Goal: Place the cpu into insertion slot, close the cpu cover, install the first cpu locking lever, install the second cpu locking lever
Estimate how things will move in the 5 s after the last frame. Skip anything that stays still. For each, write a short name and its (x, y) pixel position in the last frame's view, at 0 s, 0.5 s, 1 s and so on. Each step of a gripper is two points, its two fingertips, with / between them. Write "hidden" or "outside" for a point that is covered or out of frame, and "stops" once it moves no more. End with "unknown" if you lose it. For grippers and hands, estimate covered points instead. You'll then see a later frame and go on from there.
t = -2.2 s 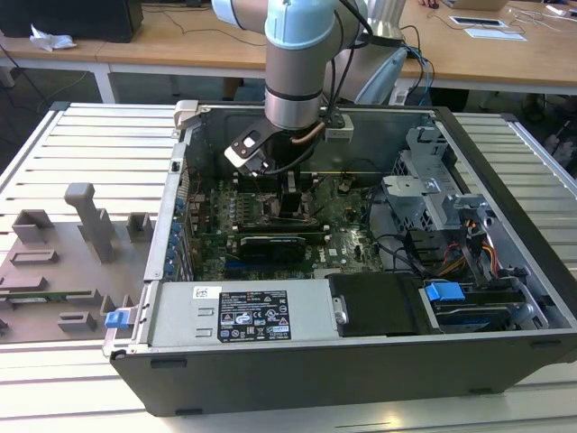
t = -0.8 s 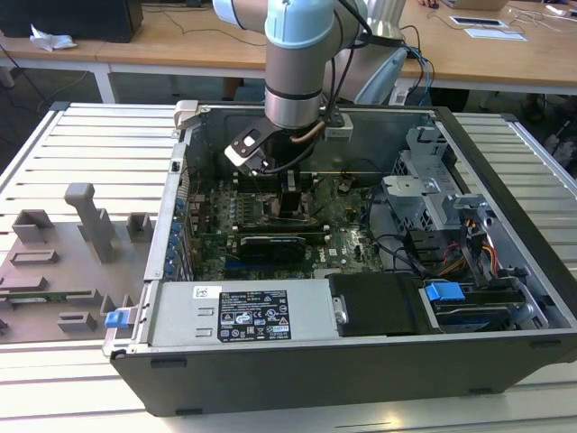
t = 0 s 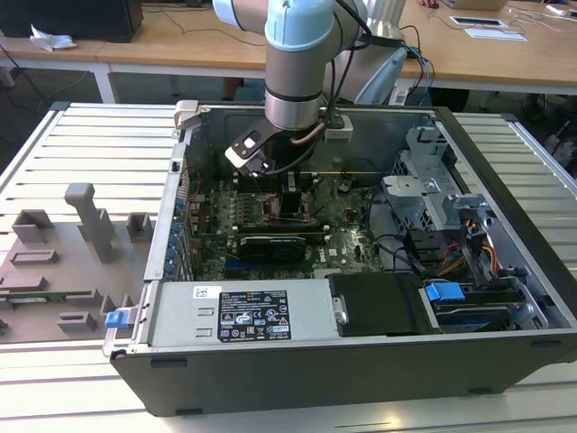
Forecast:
gripper: (286, 220)/(284, 201) (287, 213)/(284, 193) (287, 201)/(285, 189) (287, 184)/(287, 182) (288, 164)/(288, 164) (289, 158)/(289, 158) (290, 151)/(290, 151) (290, 143)/(290, 143) (291, 133)/(291, 132) stops

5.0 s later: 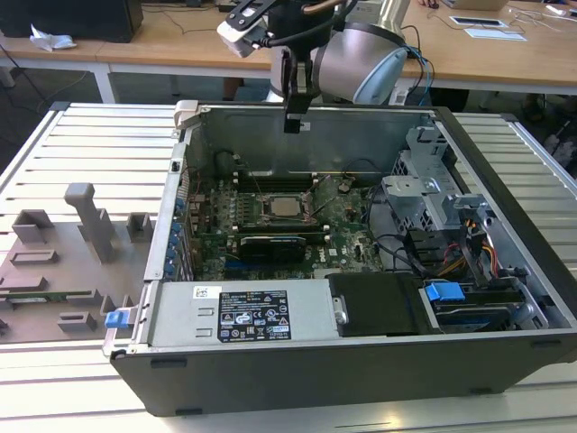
gripper: (291, 132)/(291, 132) (294, 132)/(294, 132) (304, 133)/(304, 132) (313, 133)/(313, 132) (328, 133)/(328, 133) (338, 133)/(338, 133) (349, 133)/(349, 133) (356, 133)/(356, 133) (355, 138)/(355, 138) (354, 143)/(354, 143) (354, 145)/(353, 145)

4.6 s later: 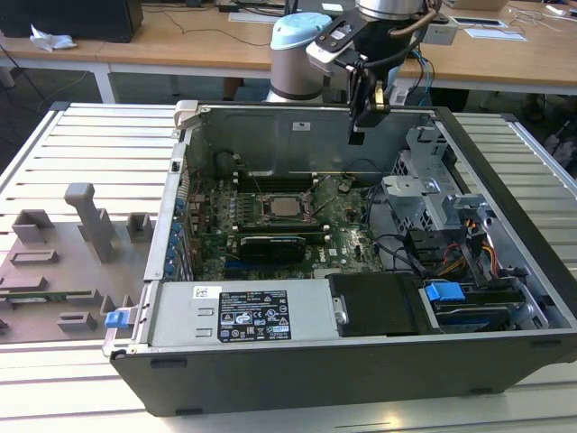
gripper: (354, 144)/(354, 143) (353, 146)/(353, 146) (353, 149)/(353, 149) (352, 151)/(352, 150) (352, 153)/(352, 153) (351, 155)/(351, 155) (351, 156)/(351, 156) (351, 158)/(350, 157) (350, 159)/(350, 159) stops

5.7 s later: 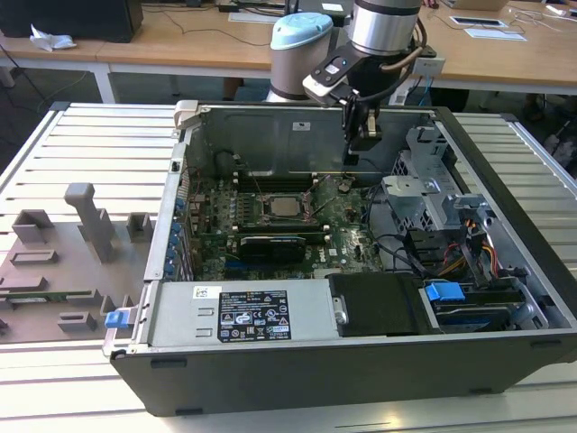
gripper: (349, 164)/(349, 164) (349, 166)/(349, 165) (349, 166)/(349, 166) (348, 167)/(348, 167) (348, 168)/(348, 168) (348, 169)/(348, 169) (348, 171)/(347, 170) (347, 174)/(347, 174) (346, 177)/(346, 177) (345, 181)/(345, 181) (344, 184)/(344, 184)

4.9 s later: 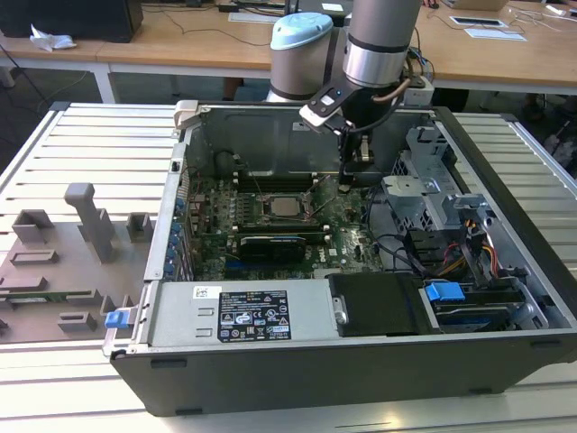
metal cpu socket cover: (320, 196) (320, 196) (320, 196) (317, 194) (315, 193) (313, 193) (309, 192) (298, 198) (286, 207) stops
gripper: (345, 183)/(345, 183) (344, 186)/(344, 186) (341, 188)/(341, 187) (335, 188)/(335, 187) (335, 188)/(334, 187) (330, 188)/(330, 187) (323, 188)/(323, 188) (318, 188)/(318, 188) (312, 188)/(312, 188) (308, 189)/(308, 188) (303, 189)/(303, 189)

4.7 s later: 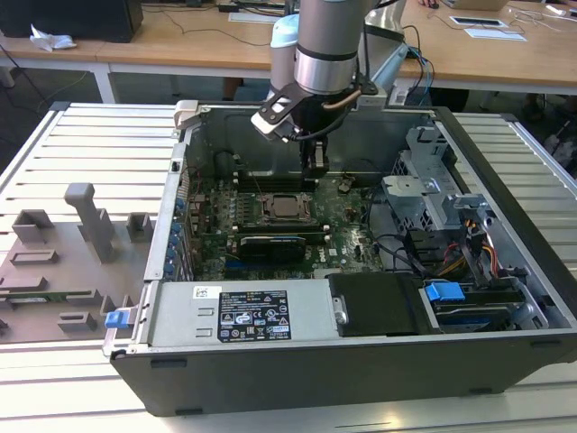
gripper: (306, 189)/(306, 188) (301, 189)/(301, 189) (296, 189)/(296, 189) (292, 189)/(292, 189) (288, 190)/(288, 190) (285, 190)/(285, 190) (280, 193)/(280, 193) (274, 197)/(274, 196) (270, 202)/(270, 202) stops

